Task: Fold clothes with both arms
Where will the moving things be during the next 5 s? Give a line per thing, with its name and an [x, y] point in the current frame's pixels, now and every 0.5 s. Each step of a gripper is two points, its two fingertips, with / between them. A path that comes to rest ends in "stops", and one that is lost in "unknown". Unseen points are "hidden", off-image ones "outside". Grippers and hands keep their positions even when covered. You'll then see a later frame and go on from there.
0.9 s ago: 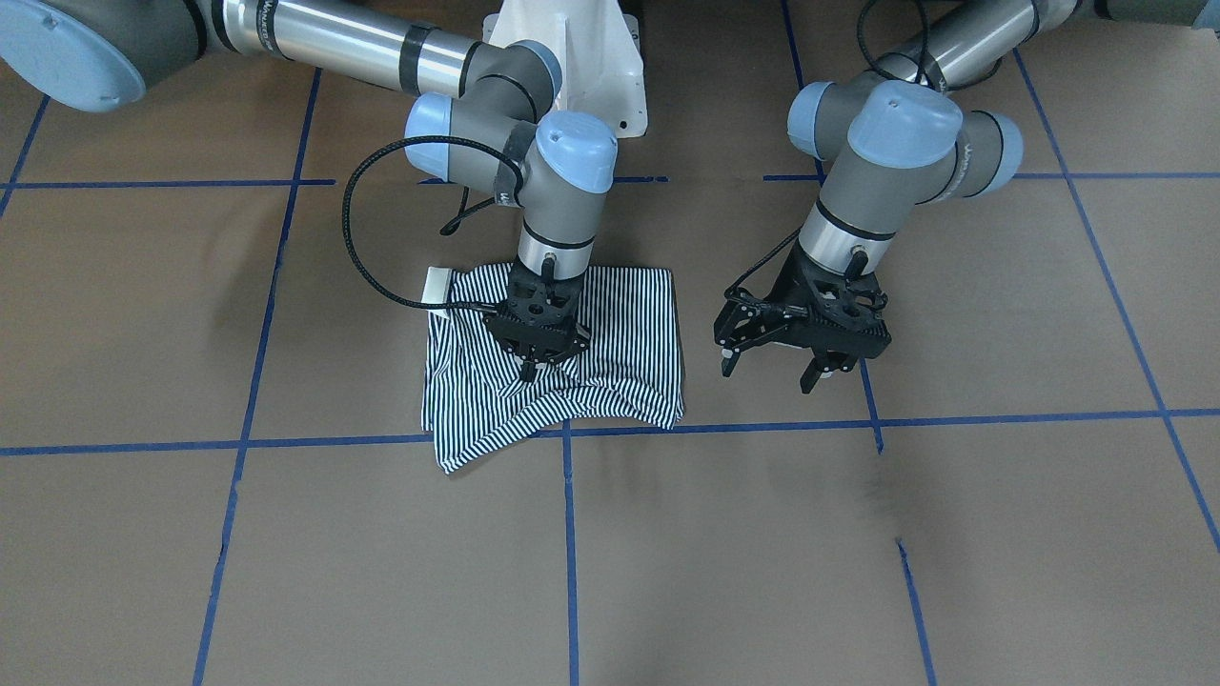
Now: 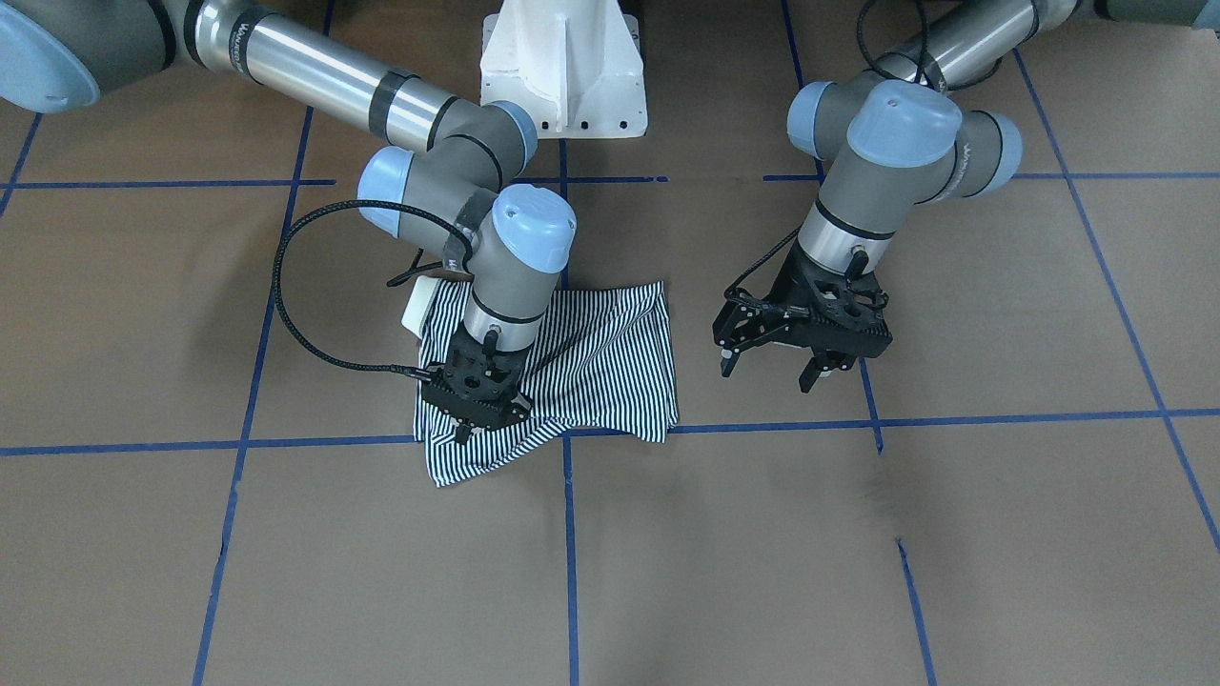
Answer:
black-and-white striped garment: [541, 370] [541, 372] [540, 374] [539, 375] [539, 375] [539, 375] [539, 375] [539, 375] [548, 378] [577, 387] [587, 391]
robot's left gripper: [799, 388]/[727, 373] [793, 385]/[721, 370] [741, 358]/[675, 348] [693, 383]/[655, 382] [680, 397]/[650, 396] [670, 392]/[643, 392] [661, 390]/[645, 389] [655, 389]/[653, 389] [665, 396]/[665, 396] [712, 420]/[711, 420] [751, 427]/[722, 421]
robot's right gripper: [464, 438]/[464, 438] [466, 451]/[450, 446] [488, 441]/[416, 424] [469, 423]/[391, 408] [458, 424]/[381, 409] [454, 423]/[378, 408] [455, 423]/[378, 407] [454, 423]/[378, 407] [456, 422]/[380, 406] [455, 421]/[379, 405] [449, 413]/[373, 399]

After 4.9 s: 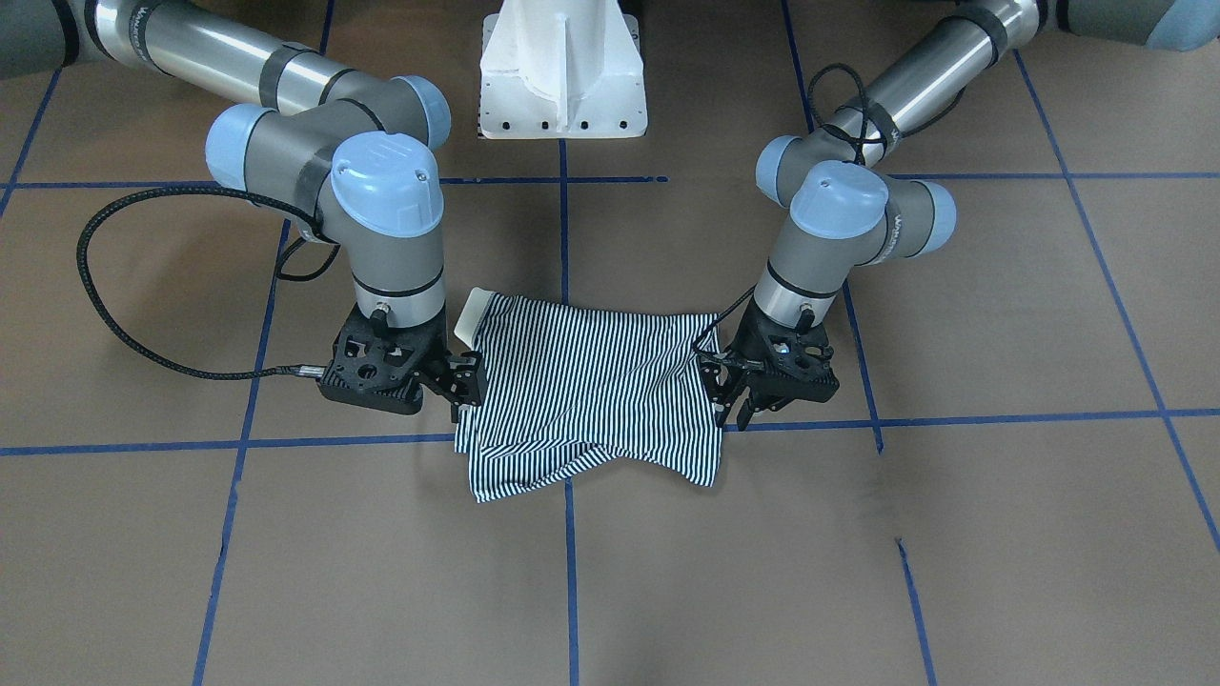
robot's left gripper: [737, 426]/[721, 423] [877, 411]/[805, 390] [1139, 386]/[1044, 356] outside/[1178, 301] outside/[1212, 262] outside outside outside outside outside outside
robot's right gripper: [453, 416]/[377, 401] [352, 383]/[269, 378] [46, 325]/outside outside outside outside outside outside outside outside outside

